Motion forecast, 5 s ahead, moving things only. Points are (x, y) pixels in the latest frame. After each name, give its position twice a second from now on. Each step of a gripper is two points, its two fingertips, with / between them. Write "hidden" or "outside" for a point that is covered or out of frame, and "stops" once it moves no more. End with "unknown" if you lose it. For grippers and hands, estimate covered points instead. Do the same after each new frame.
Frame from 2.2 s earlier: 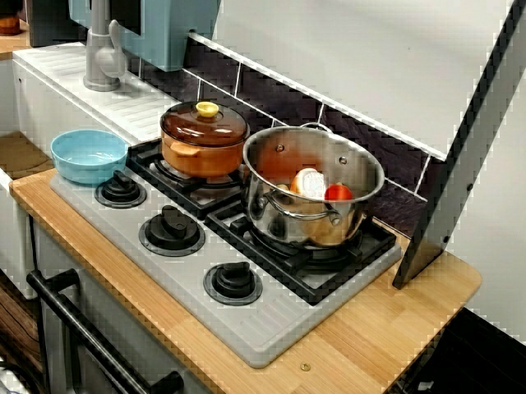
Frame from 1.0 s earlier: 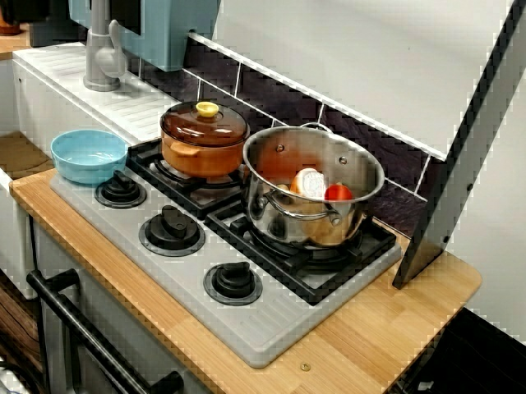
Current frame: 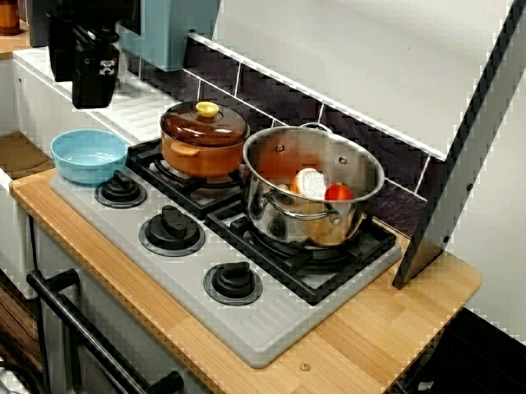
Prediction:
black robot gripper: (65, 79)/(92, 106) (69, 96)/(93, 121) (74, 105)/(96, 131) (78, 116)/(95, 143) (79, 123)/(99, 147) (73, 127)/(101, 146) (65, 134)/(103, 145) (55, 131)/(96, 140) (39, 116)/(82, 125) (33, 110)/(76, 117) (37, 121)/(81, 126)

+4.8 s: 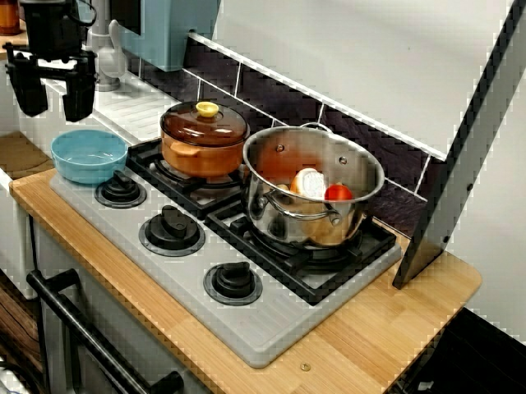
light blue bowl: (90, 156) (90, 156) (90, 156) (86, 153) (85, 153) (86, 153) (86, 153) (86, 153) (86, 153) (92, 149) (97, 136)
black robot gripper: (35, 113)/(78, 119) (41, 130)/(85, 134) (46, 138)/(88, 144) (36, 136)/(78, 142) (36, 136)/(79, 142) (38, 137)/(82, 142) (44, 139)/(87, 143) (48, 141)/(91, 144) (52, 144)/(95, 146) (59, 144)/(85, 146) (60, 141)/(75, 141)

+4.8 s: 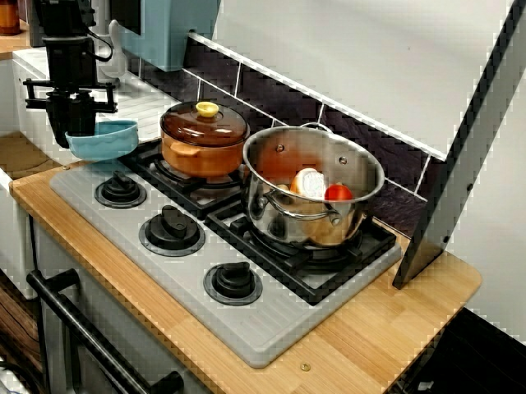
light blue bowl: (102, 140) (90, 131) (77, 118) (70, 100) (89, 73) (99, 50) (108, 36) (130, 42) (134, 47) (125, 58) (125, 62)
black robot gripper: (66, 145)/(81, 145) (52, 135)/(68, 135) (39, 122)/(54, 123) (31, 104)/(47, 105) (50, 77)/(66, 78) (60, 53)/(76, 55) (72, 40)/(87, 41) (95, 45)/(108, 44) (99, 48)/(113, 46) (90, 60)/(103, 58) (90, 65)/(103, 63)

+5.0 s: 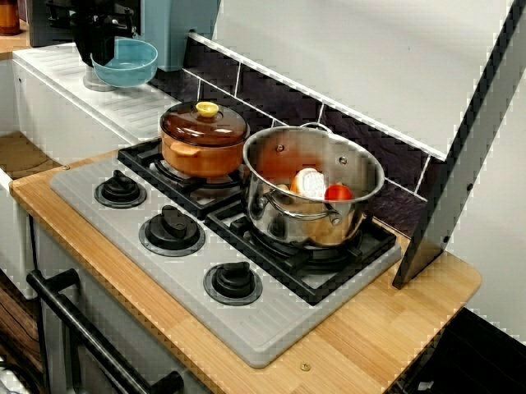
light blue bowl: (125, 62) (122, 73) (122, 80) (123, 85) (124, 91) (126, 95) (126, 96) hidden hidden hidden hidden
black robot gripper: (90, 65)/(103, 63) (88, 76)/(101, 75) (89, 84)/(101, 82) (90, 89)/(102, 87) (92, 94)/(104, 92) (93, 97)/(106, 95) (93, 98)/(105, 95) (87, 96)/(111, 97) (81, 94)/(118, 99) (79, 94)/(120, 101) (80, 85)/(121, 91)

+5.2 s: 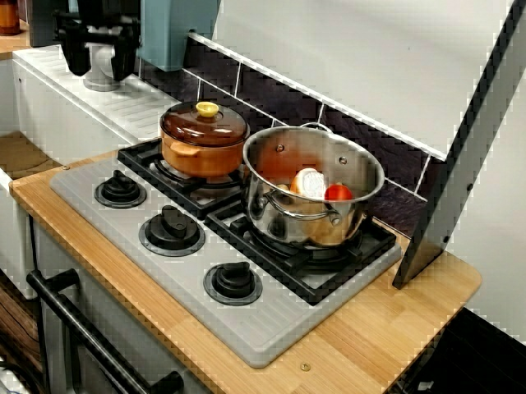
black robot gripper: (81, 74)/(122, 80) (89, 54)/(131, 56) (95, 50)/(139, 53) (106, 54)/(152, 59) (118, 59)/(165, 66) (130, 63)/(177, 73) (143, 75)/(188, 89) (151, 74)/(194, 91) (164, 84)/(206, 102) (171, 91)/(212, 109) (172, 94)/(214, 110)

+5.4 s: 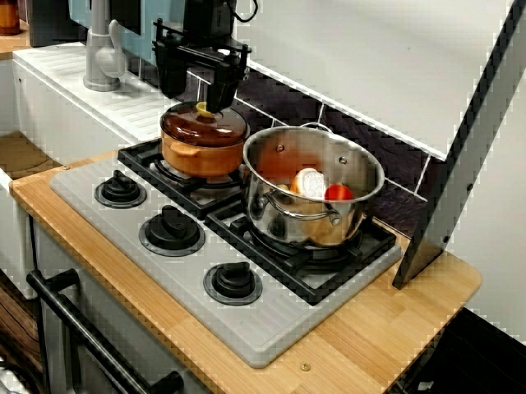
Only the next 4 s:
black robot gripper: (173, 97)/(215, 112) (173, 99)/(217, 113) (171, 102)/(216, 114) (170, 102)/(215, 114) (168, 101)/(214, 114) (168, 103)/(214, 117) (169, 108)/(216, 120) (173, 110)/(221, 120) (174, 110)/(222, 119)

